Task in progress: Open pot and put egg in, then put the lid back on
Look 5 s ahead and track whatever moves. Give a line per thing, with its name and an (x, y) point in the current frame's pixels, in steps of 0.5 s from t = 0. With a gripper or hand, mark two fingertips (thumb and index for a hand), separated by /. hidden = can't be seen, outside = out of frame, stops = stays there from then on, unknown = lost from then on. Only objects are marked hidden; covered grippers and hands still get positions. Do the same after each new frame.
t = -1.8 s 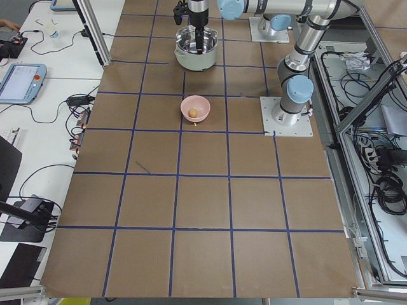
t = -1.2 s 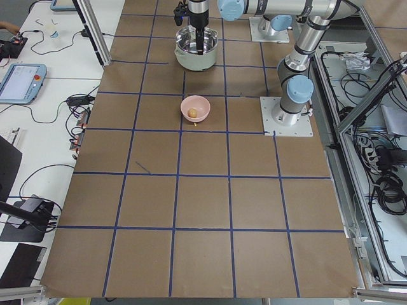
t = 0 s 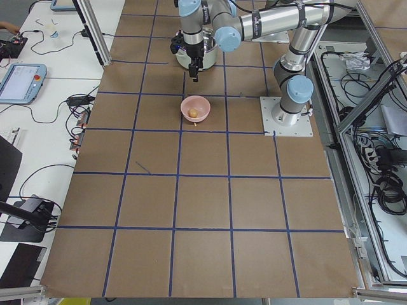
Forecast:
glass pot lid: (196, 37) (196, 37) (196, 37) (195, 33) (193, 27) (191, 19) (191, 8) (191, 1) (195, 0) (198, 0) hidden
human hand: (15, 32)/(20, 32) (15, 32)/(20, 32) (15, 32)/(20, 32) (15, 32)/(20, 32) (15, 32)/(20, 32) (15, 32)/(20, 32) (15, 32)/(20, 32) (13, 32)/(18, 31) (9, 32)/(14, 29) (5, 31)/(10, 26) (5, 31)/(12, 25)
robot's left gripper: (196, 84)/(201, 71) (194, 95)/(200, 83) (191, 103)/(200, 93) (189, 105)/(200, 96) (187, 105)/(200, 98) (187, 108)/(201, 101) (187, 111)/(201, 104) (187, 111)/(201, 105) (187, 112)/(201, 106) (187, 113)/(201, 107) (191, 114)/(199, 110)
robot's right gripper: (193, 36)/(195, 28) (195, 39)/(197, 31) (195, 39)/(196, 31) (196, 38)/(197, 32) (195, 33)/(196, 28) (191, 16)/(192, 12) outside outside outside outside outside

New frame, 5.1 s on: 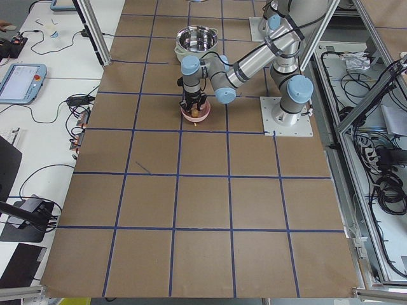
brown egg: (195, 112) (195, 112) (193, 106) (191, 99) (188, 73) (188, 58) (189, 46) (191, 41) (191, 42) (190, 44) hidden
robot's left gripper: (191, 114)/(198, 111) (192, 113)/(199, 110) (190, 112)/(198, 109) (187, 99)/(194, 95) (183, 77)/(189, 72) (182, 56)/(186, 51) (186, 45)/(189, 39) (187, 43)/(189, 37) (186, 45)/(188, 40) stops

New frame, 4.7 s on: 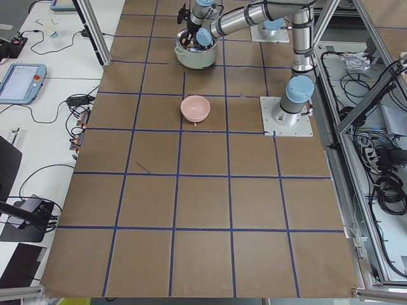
glass pot lid: hidden hidden hidden hidden (196, 11) (197, 19) (198, 29) (197, 32) (197, 34) stops
robot's left gripper: (185, 46)/(187, 40) (183, 43)/(185, 36) (182, 43)/(185, 31) (192, 51)/(195, 39) (195, 50)/(197, 37) (196, 47)/(198, 35) (197, 51)/(200, 39) stops
robot's right gripper: outside outside outside outside (194, 2)/outside (195, 20)/(198, 16) (197, 27)/(200, 23) (197, 29)/(200, 25) (195, 33)/(199, 28) stops

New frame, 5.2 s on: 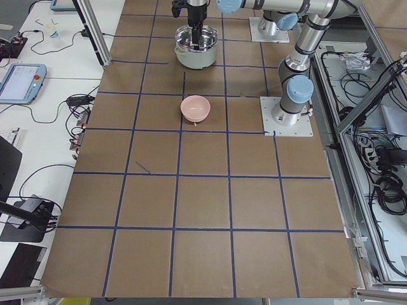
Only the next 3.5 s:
robot's right gripper: (195, 34)/(198, 30) (195, 34)/(198, 30) (195, 34)/(198, 30) (195, 34)/(198, 30) (194, 33)/(198, 29) (192, 32)/(198, 24) (182, 14)/(188, 7) outside

